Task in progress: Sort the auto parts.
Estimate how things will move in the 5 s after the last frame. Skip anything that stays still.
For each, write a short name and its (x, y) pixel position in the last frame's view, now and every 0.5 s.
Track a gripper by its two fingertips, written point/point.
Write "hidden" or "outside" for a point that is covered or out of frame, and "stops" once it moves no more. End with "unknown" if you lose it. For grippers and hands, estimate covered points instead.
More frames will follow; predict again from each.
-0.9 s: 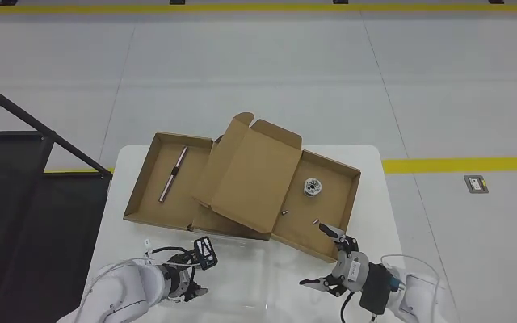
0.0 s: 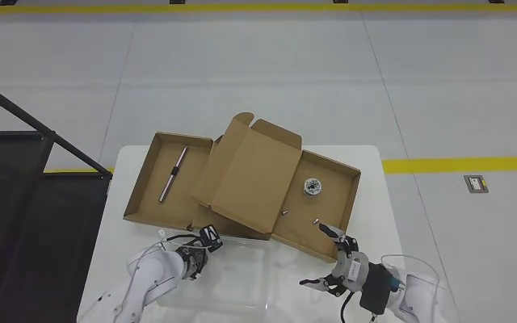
round metal flange: hidden hidden hidden hidden (185, 210) (181, 193) (176, 176) (179, 176) (187, 187) stops
robot's left gripper: (194, 247)/(205, 268) (198, 251)/(204, 262) (202, 247)/(206, 255) (206, 237)/(209, 246) (175, 199)/(174, 209) (162, 184)/(162, 194) (171, 165)/(178, 170) (174, 170)/(181, 173) (184, 179)/(190, 183) (174, 166)/(201, 181) (155, 169)/(192, 198)

